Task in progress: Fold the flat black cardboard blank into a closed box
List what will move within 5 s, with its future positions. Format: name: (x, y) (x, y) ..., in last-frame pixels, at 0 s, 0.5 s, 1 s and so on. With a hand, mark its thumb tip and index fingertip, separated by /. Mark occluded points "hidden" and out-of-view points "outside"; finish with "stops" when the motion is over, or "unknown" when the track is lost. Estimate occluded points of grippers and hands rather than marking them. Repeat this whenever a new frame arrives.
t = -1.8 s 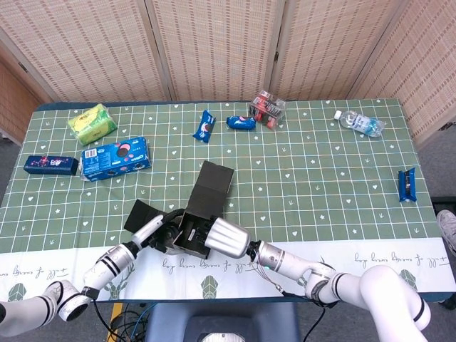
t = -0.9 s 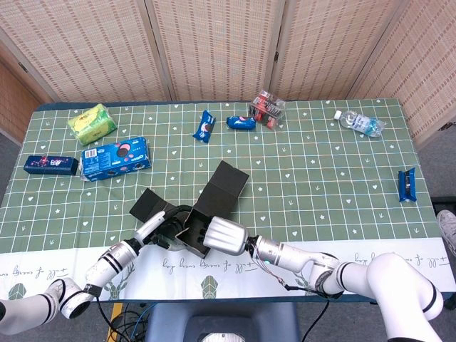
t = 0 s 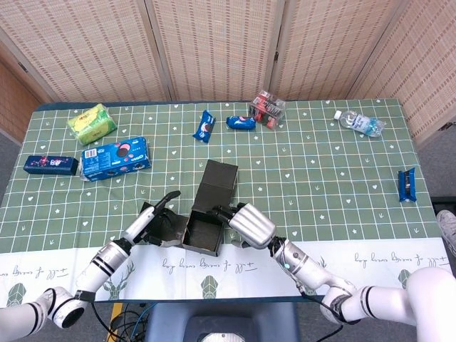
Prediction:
black cardboard box: (199, 216) (199, 215) (195, 217) (193, 214) (192, 214) (191, 213) (189, 212) (195, 202) (212, 189) (212, 190) (211, 192)
left robot hand: (180, 242)/(180, 192) (172, 237)/(169, 185) (167, 236)/(162, 184) (162, 236)/(157, 183) (161, 237)/(156, 183) (159, 237)/(154, 183) (156, 236)/(150, 181) (147, 225)/(134, 172) (128, 213)/(108, 164) (139, 215)/(123, 160) (151, 214)/(135, 157)
right robot hand: (232, 242)/(208, 212) (237, 256)/(233, 207) (220, 258)/(224, 210) (214, 249)/(220, 202) (211, 252)/(218, 206) (208, 253)/(216, 208) (207, 250)/(215, 206) (209, 239)/(222, 200) (220, 225)/(243, 188) (222, 228)/(246, 190) (222, 232)/(245, 194)

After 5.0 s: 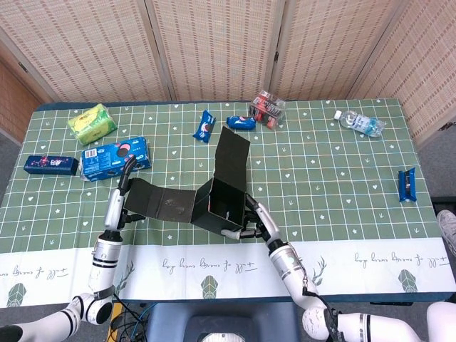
black cardboard box: (211, 192) (206, 197) (204, 200) (206, 202) (207, 205) (209, 209) (211, 211) (211, 212) (209, 214) stops
left robot hand: (151, 214)/(135, 157) (155, 220)/(140, 160) (169, 215)/(151, 161) (177, 223)/(172, 181) (183, 232)/(189, 197) (187, 241)/(196, 207) (189, 246)/(199, 214) (191, 249)/(203, 219) (192, 252)/(204, 227) (195, 255)/(204, 231) (195, 256)/(204, 234)
right robot hand: (222, 232)/(245, 194) (217, 239)/(238, 200) (211, 244)/(229, 204) (212, 245)/(229, 205) (214, 247)/(228, 207) (218, 249)/(228, 208) (221, 250)/(229, 210) (223, 252)/(229, 211) (224, 253)/(228, 212) stops

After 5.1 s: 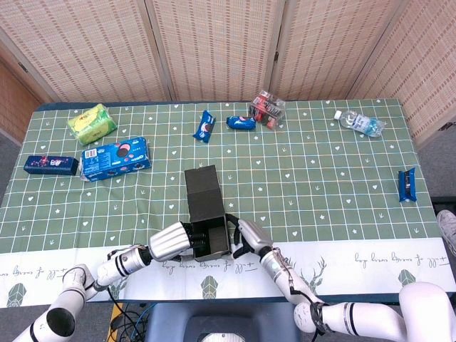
black cardboard box: (207, 217) (208, 215) (208, 213) (205, 212) (204, 212) (204, 212) (205, 212) (207, 210) (211, 205) stops
left robot hand: (195, 256)/(204, 234) (192, 256)/(202, 232) (184, 251)/(194, 221) (173, 242)/(183, 201) (172, 241)/(175, 194) (172, 248)/(166, 194) (185, 256)/(179, 203) (199, 253)/(193, 201) (190, 247)/(183, 197) (190, 248)/(184, 201) (197, 245)/(193, 201)
right robot hand: (222, 256)/(225, 214) (222, 256)/(225, 214) (220, 254)/(225, 211) (217, 252)/(222, 207) (229, 255)/(228, 208) (263, 231)/(267, 178) (280, 221)/(290, 166) (286, 220)/(299, 167) (286, 222)/(298, 168) (287, 223)/(299, 169) (290, 222)/(303, 170)

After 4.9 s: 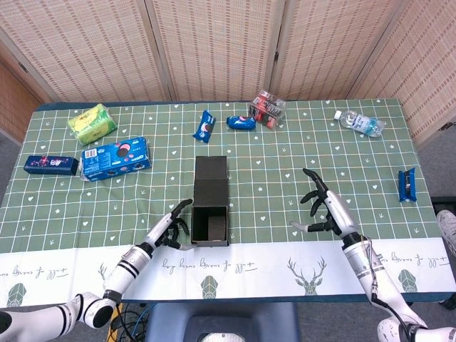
black cardboard box: (211, 205) (212, 202) (212, 202) (224, 216) (229, 230) (226, 235) (216, 223) (215, 217) (216, 215) (213, 213) (210, 212)
left robot hand: (197, 246)/(192, 200) (200, 243)/(195, 205) (199, 247)/(194, 207) (204, 264)/(204, 220) (207, 270)/(210, 225) (207, 254)/(208, 215) (200, 238)/(195, 200) (198, 241)/(192, 198) (191, 253)/(192, 206) (188, 260)/(193, 211) (185, 258)/(190, 210)
right robot hand: (290, 222)/(303, 170) (291, 223)/(304, 172) (274, 222)/(284, 175) (250, 216)/(253, 173) (226, 211)/(228, 167) (211, 212)/(213, 166) (213, 221)/(207, 187) (218, 222)/(208, 190) (224, 225)/(214, 195) (226, 226)/(211, 202) (223, 223)/(211, 200)

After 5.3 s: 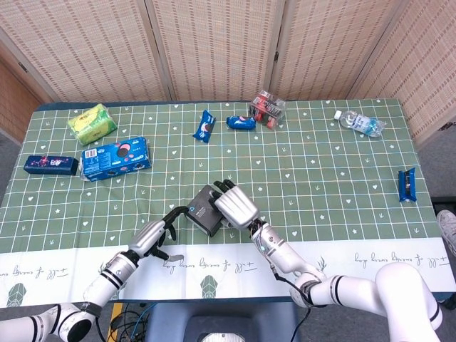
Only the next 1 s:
left robot hand: (184, 256)/(188, 209) (178, 253)/(180, 202) (147, 236)/(142, 183)
right robot hand: (222, 221)/(210, 199) (219, 216)/(209, 198) (263, 204)/(257, 186)

